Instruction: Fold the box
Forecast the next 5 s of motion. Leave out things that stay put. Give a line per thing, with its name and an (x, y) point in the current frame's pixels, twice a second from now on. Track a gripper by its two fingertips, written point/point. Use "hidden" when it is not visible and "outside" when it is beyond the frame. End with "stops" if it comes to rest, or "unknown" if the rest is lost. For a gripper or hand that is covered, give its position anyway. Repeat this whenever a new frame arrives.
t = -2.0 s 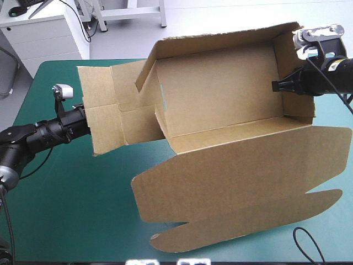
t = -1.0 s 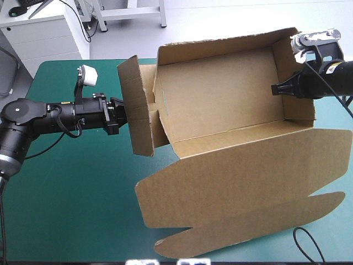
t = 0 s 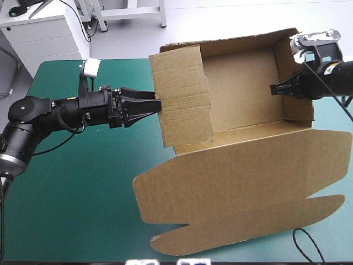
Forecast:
brown cardboard box: (238, 142) (231, 139) (226, 130) (221, 130) (205, 137) (207, 141) (208, 162) (206, 173) (210, 178) stops
left gripper: (161, 102)/(161, 108) (162, 101)/(163, 107) (168, 92)/(167, 97) (171, 88)/(169, 92) (153, 91)/(148, 92) (153, 94)/(148, 94) (155, 108)/(151, 107) (155, 118)/(151, 117) (162, 131)/(150, 127) (160, 121)/(141, 116) (147, 111)/(134, 110)
right gripper: (285, 88)/(290, 88) (276, 88)/(281, 88) (274, 83)/(280, 83) (269, 83)/(275, 83) (251, 88)/(257, 88) (253, 94)/(258, 93) (249, 109)/(254, 109) (244, 119)/(249, 119) (238, 124)/(248, 122) (229, 123)/(255, 120) (235, 112)/(260, 107)

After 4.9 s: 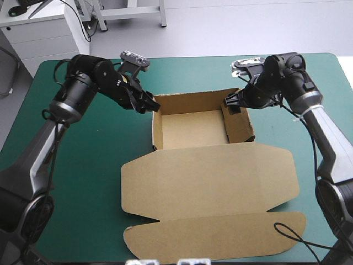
brown cardboard box: (210, 177) (210, 177) (210, 177) (215, 176) (244, 168) (273, 161) (298, 156) (302, 158) stops
left gripper: (151, 110)/(138, 110) (115, 123)/(99, 115) (83, 180)/(65, 169) (83, 224)/(67, 213) (84, 224)/(67, 213) (84, 224)/(68, 213) (85, 224)/(68, 213) (85, 224)/(68, 213) (85, 224)/(68, 213) (87, 223)/(70, 212) (90, 221)/(74, 210)
right gripper: (235, 112)/(259, 107) (238, 109)/(262, 104) (238, 111)/(262, 106) (241, 117)/(262, 112) (281, 117)/(295, 114) (321, 116)/(327, 116) (352, 116)/(352, 118) (349, 116)/(352, 119) (347, 111)/(352, 116) (336, 112)/(349, 117) (317, 117)/(341, 122)

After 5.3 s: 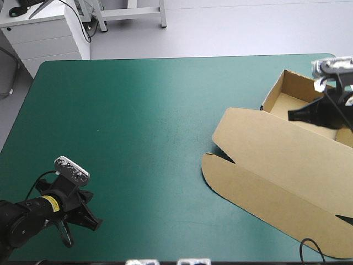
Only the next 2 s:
left gripper: (92, 220)/(76, 209) (96, 224)/(80, 213) (93, 229)/(78, 218) (91, 233)/(76, 222) (90, 235)/(75, 224)
right gripper: (304, 121)/(336, 125) (310, 198)/(344, 202) (304, 225)/(335, 230) (299, 242)/(329, 247) (298, 242)/(328, 247)

